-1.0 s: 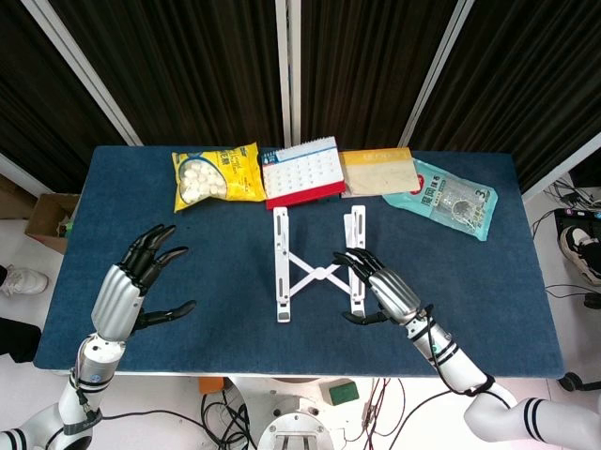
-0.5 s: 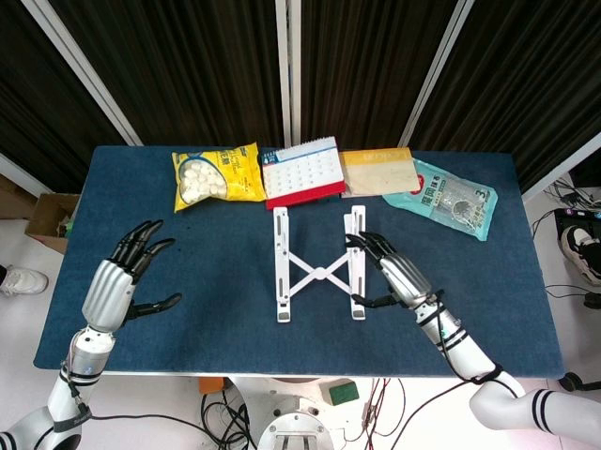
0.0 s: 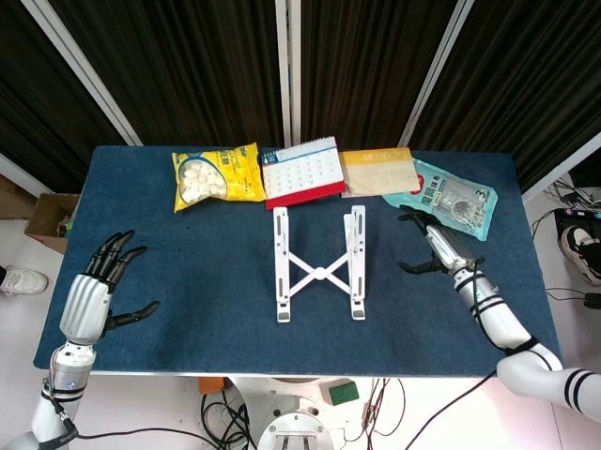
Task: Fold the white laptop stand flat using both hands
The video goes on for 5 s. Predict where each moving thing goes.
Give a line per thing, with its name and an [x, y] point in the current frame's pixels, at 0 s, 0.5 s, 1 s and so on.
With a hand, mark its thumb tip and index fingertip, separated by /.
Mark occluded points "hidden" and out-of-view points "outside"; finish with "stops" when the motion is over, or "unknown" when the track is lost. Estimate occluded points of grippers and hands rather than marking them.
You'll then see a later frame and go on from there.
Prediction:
white folding laptop stand: [319, 264] [319, 264] [308, 264] [313, 274] [313, 276] [314, 277] [314, 277] [314, 277] [310, 284] [309, 283] [306, 273]
left robot hand: [159, 304]/[146, 248] [154, 305]/[142, 249] [149, 308]/[137, 253] [148, 311]/[135, 256] [181, 313]/[181, 256] [232, 322]/[246, 261] [269, 327]/[285, 266] [277, 336]/[285, 289] [272, 351]/[280, 306] [235, 323]/[245, 263] [192, 308]/[196, 249]
right robot hand: [399, 263]/[398, 217] [364, 260]/[362, 210] [345, 276]/[334, 231] [350, 319]/[333, 293] [355, 307]/[339, 291] [364, 311]/[347, 293] [369, 316]/[353, 295] [371, 311]/[355, 291] [368, 306]/[354, 286] [339, 292]/[332, 241] [333, 237]/[358, 188]

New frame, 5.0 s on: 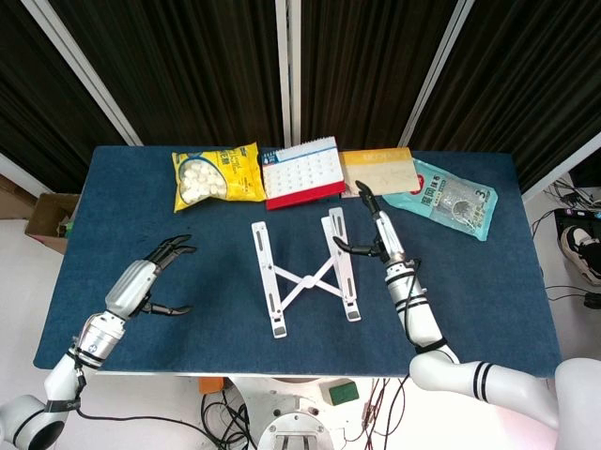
white folding laptop stand: [306, 273] [307, 276] [307, 276] [307, 276] [306, 275] [299, 274] [295, 274] [294, 275] [294, 275] stops
left robot hand: [192, 308]/[196, 249] [207, 280]/[227, 232] [238, 263]/[260, 217] [247, 261]/[268, 216] [252, 263]/[272, 218] [255, 268]/[278, 224] [260, 274]/[282, 230] [242, 272]/[256, 220] [197, 267]/[198, 209] [189, 270]/[185, 212] [181, 273]/[176, 215]
right robot hand: [333, 237]/[358, 188] [359, 273]/[347, 238] [368, 286]/[354, 261] [364, 287]/[348, 263] [350, 285]/[333, 261] [334, 290]/[318, 267] [316, 294]/[302, 274] [309, 297]/[292, 279] [294, 294]/[274, 284] [283, 293]/[263, 283] [278, 292]/[260, 283]

